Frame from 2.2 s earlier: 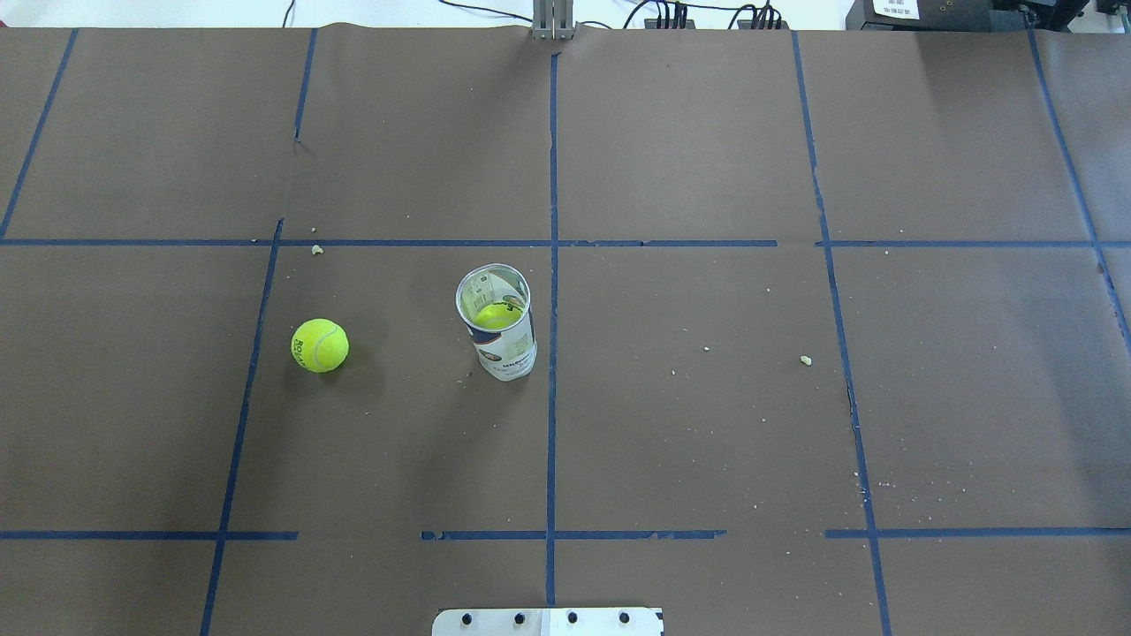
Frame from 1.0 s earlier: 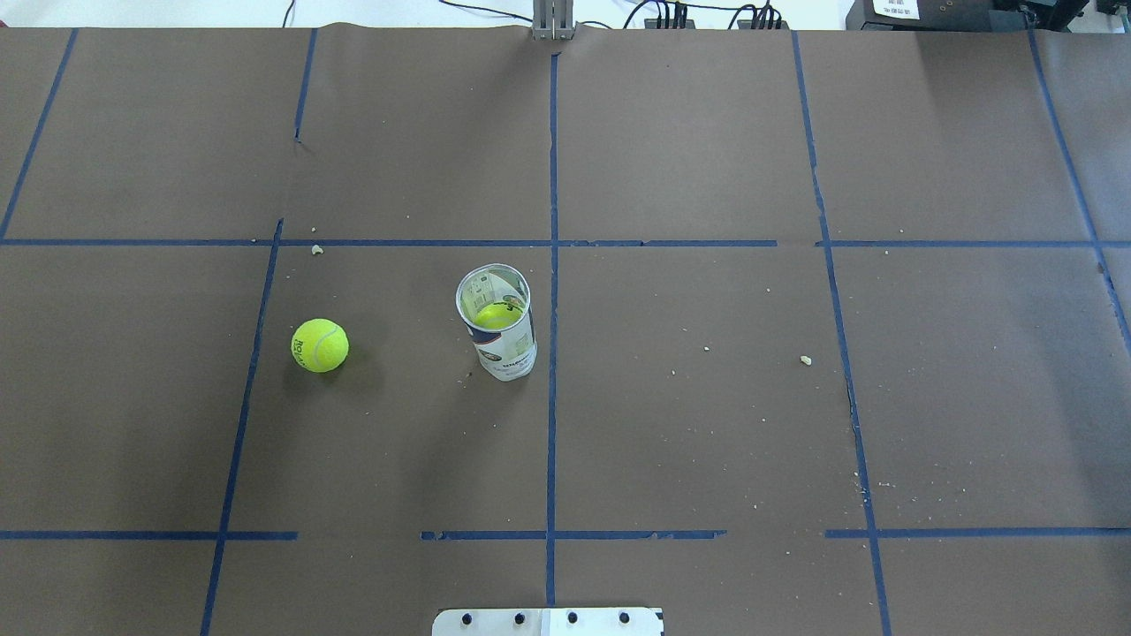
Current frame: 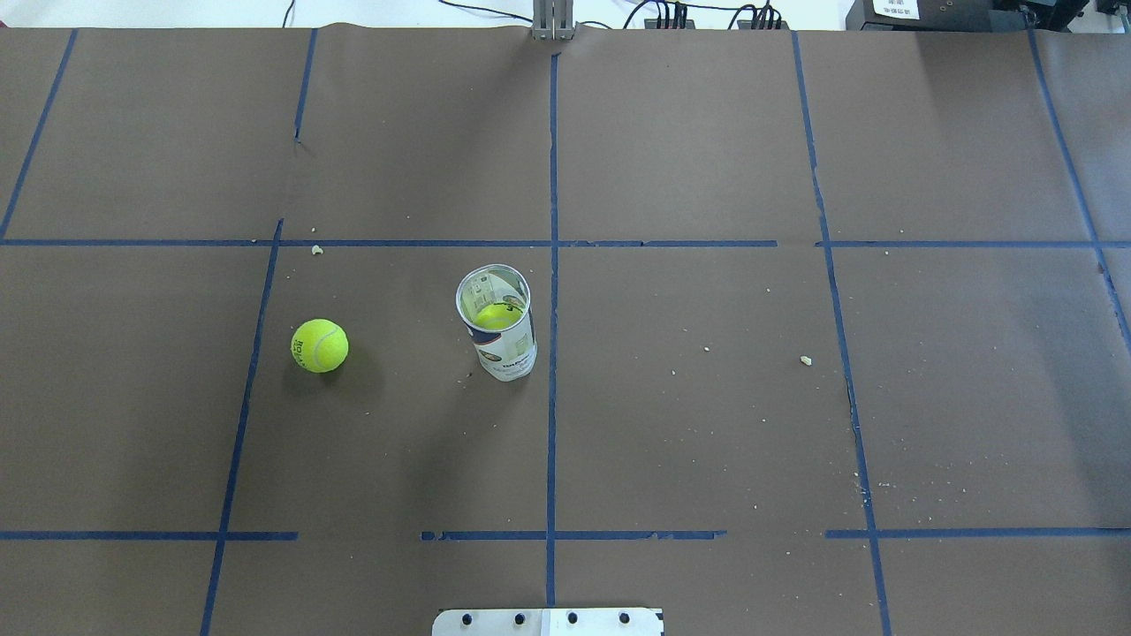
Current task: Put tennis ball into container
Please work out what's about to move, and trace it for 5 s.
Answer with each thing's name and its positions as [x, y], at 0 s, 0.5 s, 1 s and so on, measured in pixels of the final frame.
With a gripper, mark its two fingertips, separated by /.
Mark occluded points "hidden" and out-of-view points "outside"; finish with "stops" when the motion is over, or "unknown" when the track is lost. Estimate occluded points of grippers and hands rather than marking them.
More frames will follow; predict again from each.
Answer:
yellow tennis ball: [320, 345] [320, 345] [320, 345] [320, 345] [320, 345] [320, 345] [320, 345] [320, 345] [320, 345] [318, 342] [296, 323]
robot's left gripper: outside [108, 205]/[183, 201] [235, 275]/[308, 270] [266, 304]/[336, 299] [279, 322]/[347, 319] [287, 330]/[352, 328] [287, 332]/[351, 331] [288, 335]/[353, 334] [294, 343]/[355, 342] [304, 345]/[349, 345] [281, 326]/[331, 325]

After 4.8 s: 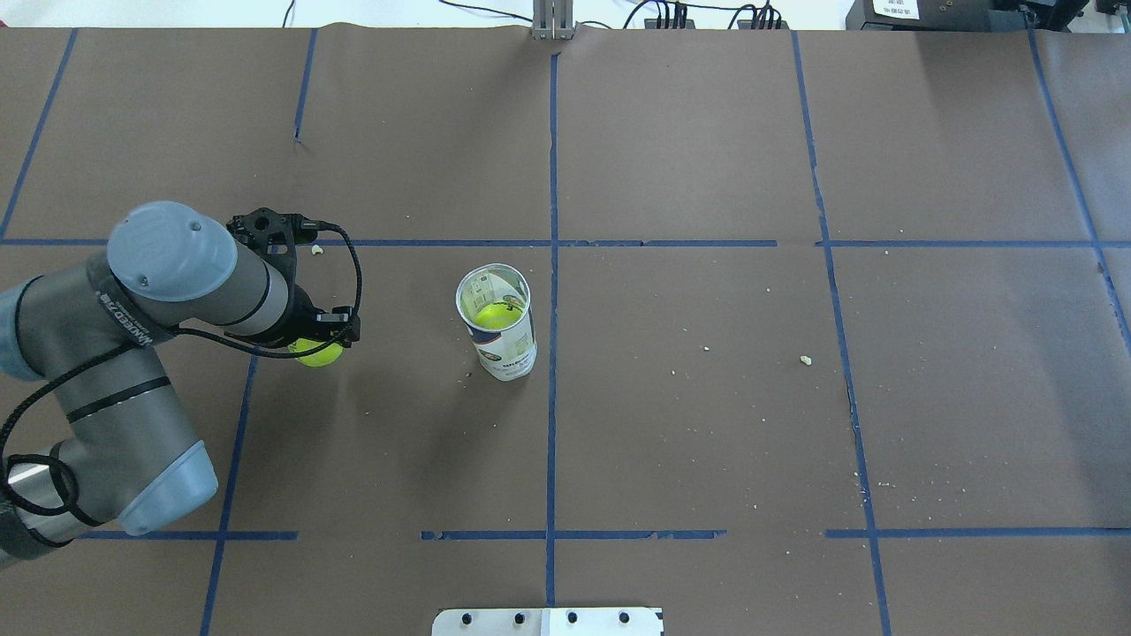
yellow tennis ball: [316, 339] [271, 302] [251, 278] [340, 269] [436, 263] [474, 267] [492, 276] [492, 290] [493, 303] stops
robot's left gripper: [300, 340]/[346, 339] [237, 292]/[294, 287] [239, 281]/[302, 272] [337, 275]/[398, 259] [431, 278]/[490, 259] [463, 281]/[520, 262] [460, 285]/[517, 267] [462, 291]/[518, 274] [449, 292]/[530, 268] [394, 297]/[480, 281] [222, 210]/[305, 217]

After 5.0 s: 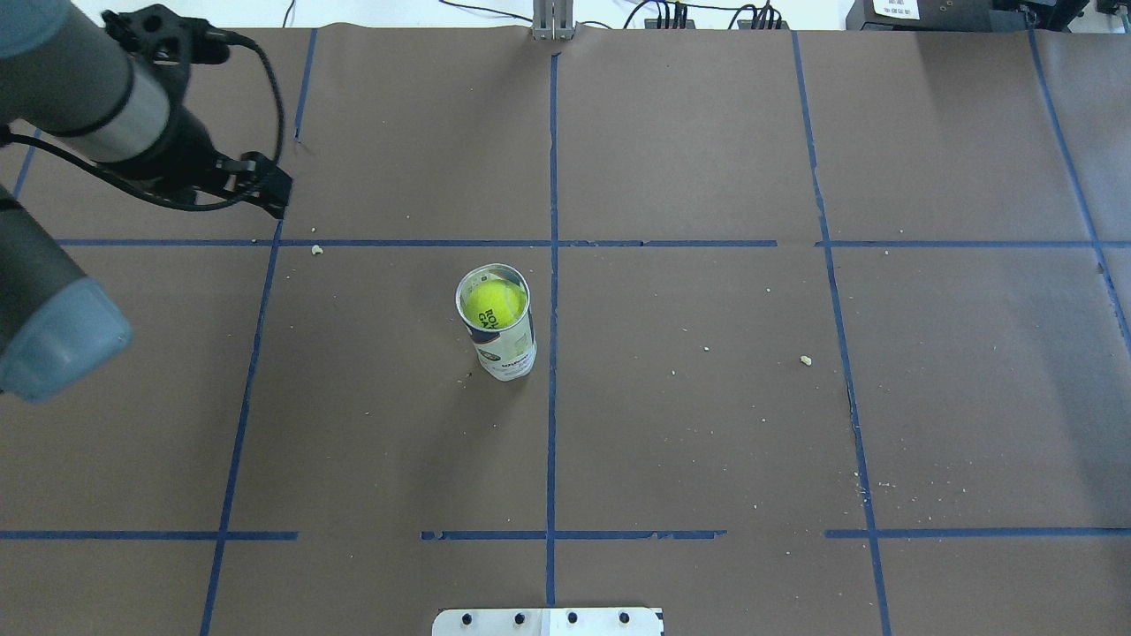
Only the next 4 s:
robot's left gripper: [199, 203]/[282, 211] outside/[1, 172] outside outside outside stops

